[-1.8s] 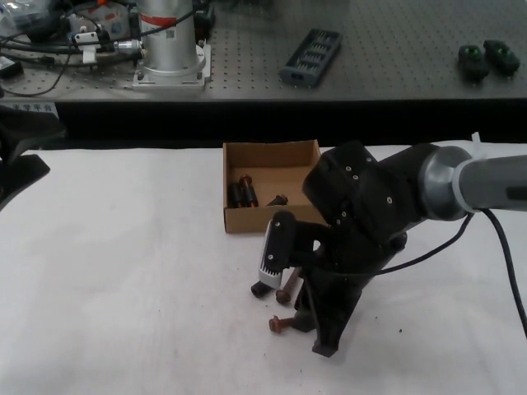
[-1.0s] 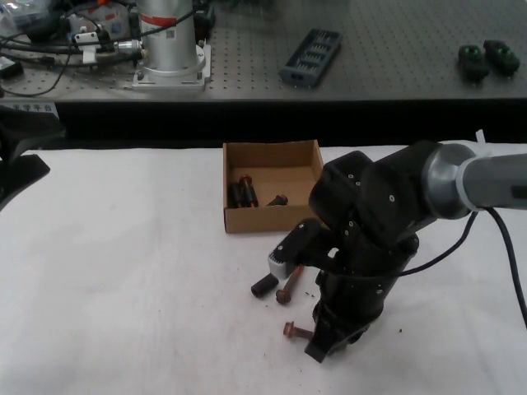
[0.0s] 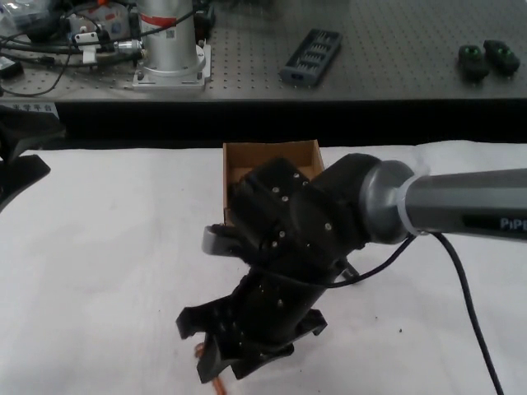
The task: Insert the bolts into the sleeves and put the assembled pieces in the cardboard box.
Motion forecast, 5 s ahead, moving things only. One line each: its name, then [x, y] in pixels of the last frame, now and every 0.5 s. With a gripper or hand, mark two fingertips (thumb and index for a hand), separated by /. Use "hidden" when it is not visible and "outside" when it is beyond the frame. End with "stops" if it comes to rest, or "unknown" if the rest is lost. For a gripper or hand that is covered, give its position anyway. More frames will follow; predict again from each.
rusty flange bolt: [212, 373] [198, 376] [198, 376] [198, 376] [198, 376] [198, 376] [198, 376] [198, 376] [198, 376] [200, 378] [205, 244]
left gripper: [47, 167]/[63, 129] [125, 197]/[151, 164] [194, 303]/[233, 272] [179, 378]/[217, 363] [182, 388]/[222, 369] [178, 391]/[214, 375] [182, 393]/[217, 382] [185, 393]/[220, 380] [194, 393]/[229, 374] [199, 393]/[217, 385] [204, 253]/[215, 247]
right gripper: [203, 379]/[236, 374] [305, 295]/[331, 285] [404, 265]/[431, 258] [415, 284]/[442, 287] [407, 276]/[437, 283] [403, 263]/[434, 273] [403, 263]/[433, 272] [403, 263]/[433, 272] [403, 263]/[433, 272] [403, 263]/[433, 272] [393, 280]/[421, 285]

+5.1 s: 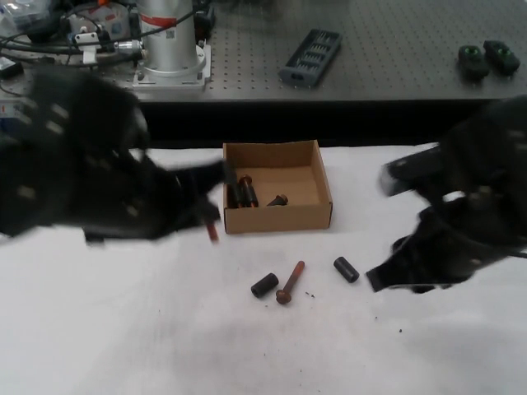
rusty flange bolt: [206, 210] [188, 99] [184, 85] [187, 85] [188, 55] [199, 28] [263, 96] [302, 118] [294, 141] [292, 139] [299, 151]
black cylindrical sleeve: [347, 269] [347, 269] [347, 269] [347, 273] [352, 258] [358, 235] [354, 235] [342, 239] [317, 265] [311, 253] [308, 237]
left gripper: [205, 218]/[216, 212] [198, 113]/[203, 105] [195, 98]/[200, 90] [197, 99]/[202, 90] [197, 67]/[203, 60] [209, 40]/[216, 34] [273, 106]/[275, 98] [311, 129]/[313, 121] [304, 151]/[305, 143] [303, 150]/[303, 142] [308, 163]/[309, 154]
right gripper: [390, 285]/[417, 288] [341, 254]/[366, 240] [335, 273]/[360, 259] [336, 284]/[355, 273] [343, 268]/[356, 254] [349, 244]/[359, 228] [344, 244]/[352, 229] [331, 248]/[339, 233] [306, 274]/[314, 259] [300, 262]/[309, 246] [297, 247]/[307, 228]

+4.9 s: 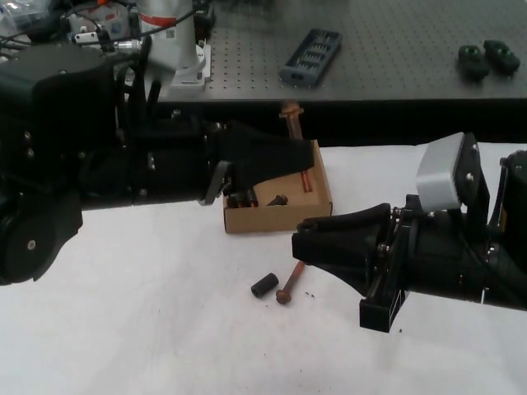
rusty flange bolt: [299, 146] [299, 174] [287, 164] [271, 188] [275, 190] [280, 192] [281, 195] [281, 199] [281, 208] [282, 221] [275, 221]
black cylindrical sleeve: [308, 237] [310, 235] [301, 264] [299, 263] [297, 257] [294, 251] [291, 249] [289, 250] [285, 254] [283, 258] [280, 251]
black cylindrical sleeve: [264, 286] [264, 286] [264, 286] [264, 286] [264, 286] [264, 286] [254, 286] [237, 288] [213, 276] hidden [124, 295]
left gripper: [309, 157]/[310, 149] [307, 184]/[308, 176] [296, 175]/[296, 168] [282, 197]/[282, 189] [285, 199]/[285, 192] [289, 202]/[289, 195] [290, 205]/[290, 198] [290, 209]/[290, 201] [290, 218]/[290, 210] [291, 233]/[290, 225] [289, 225]/[281, 216]
right gripper: [296, 248]/[306, 229] [298, 244]/[308, 226] [290, 272]/[299, 256] [288, 271]/[297, 256] [286, 264]/[295, 249] [284, 258]/[293, 243] [282, 256]/[291, 241] [279, 256]/[288, 242] [275, 260]/[285, 245] [273, 264]/[283, 250] [269, 256]/[280, 242]
human hand: outside outside outside outside outside [185, 230]/[212, 214] [195, 249]/[221, 233] [211, 279]/[235, 265] [178, 259]/[207, 250] [125, 216]/[155, 203] [107, 299]/[141, 289]

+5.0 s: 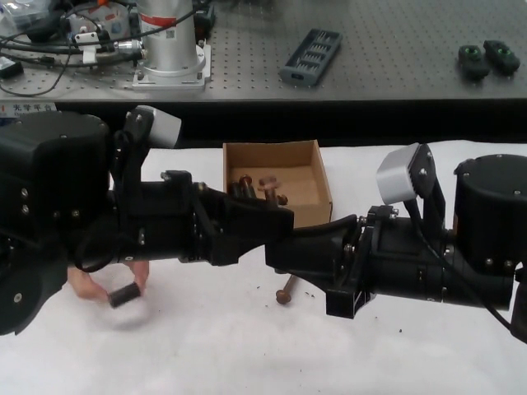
rusty flange bolt: [275, 221] [291, 244] [289, 178] [292, 149] [299, 166] [305, 181] [307, 187] [305, 187] [303, 188] [303, 188] hidden
black cylindrical sleeve: [280, 251] [291, 238] [288, 170] [291, 140] [298, 160] [305, 179] [306, 186] [304, 186] [302, 187] [302, 187] hidden
black cylindrical sleeve: [124, 295] [143, 310] [147, 310] stops
left gripper: [289, 225]/[281, 216] [296, 215]/[265, 196] [230, 200]/[197, 189] [173, 221]/[143, 215] [153, 266]/[135, 252] [138, 305]/[135, 281] [138, 307]/[136, 278] [149, 283]/[140, 254] [161, 259]/[143, 230] [130, 238]/[137, 216] [96, 216]/[113, 184]
right gripper: [269, 256]/[280, 242] [281, 243]/[291, 229] [279, 172]/[288, 163] [284, 142]/[293, 133] [295, 174]/[303, 159] [305, 208]/[311, 185] [306, 243]/[316, 224] [299, 278]/[319, 271] [293, 314]/[322, 318] [270, 296]/[300, 305] [260, 286]/[291, 296]
human hand: [107, 299]/[141, 289] [128, 318]/[156, 300] outside outside outside outside outside outside outside outside outside

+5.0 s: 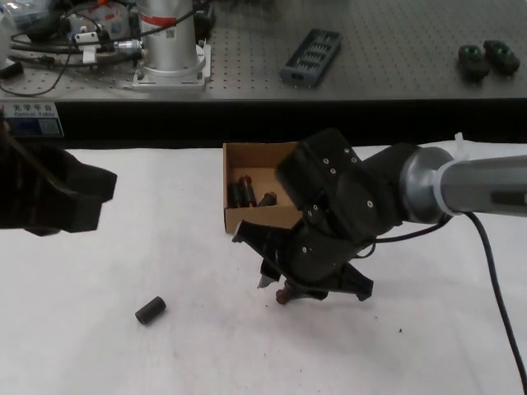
rusty flange bolt: [291, 283] [291, 284] [294, 288] [297, 292] [300, 296] [303, 300] [306, 304] [310, 308] [313, 312] [316, 317] [319, 320]
right gripper: [259, 286]/[291, 296] [269, 282]/[297, 294] [274, 282]/[300, 296] [276, 285]/[301, 299] [279, 287]/[302, 303] [281, 290]/[303, 306] [284, 292]/[304, 310] [287, 295]/[305, 313] [289, 297]/[307, 317] [292, 300]/[308, 320] [296, 303]/[311, 324]

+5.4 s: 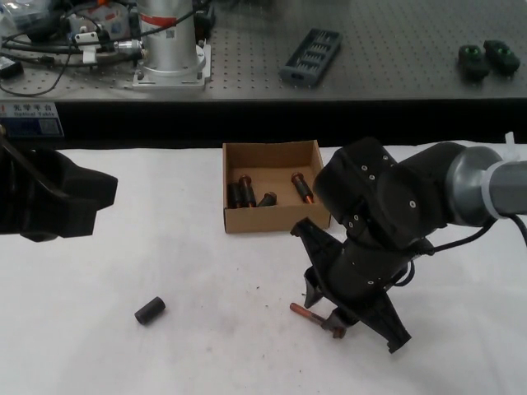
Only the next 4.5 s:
rusty flange bolt: [319, 320] [325, 320] [349, 328] [353, 340] [353, 343] stops
left gripper: [93, 221]/[114, 188] [93, 221]/[114, 188] [93, 221]/[114, 188] [93, 221]/[114, 188] [97, 192]/[119, 159] [96, 195]/[118, 165] [96, 197]/[117, 168] stops
right gripper: [306, 307]/[324, 327] [315, 318]/[334, 335] [346, 327]/[368, 334] [352, 342]/[375, 342] [310, 286]/[335, 298] [321, 314]/[343, 332] [334, 337]/[358, 363] [343, 350]/[367, 376] [346, 348]/[363, 366] [348, 346]/[359, 355]

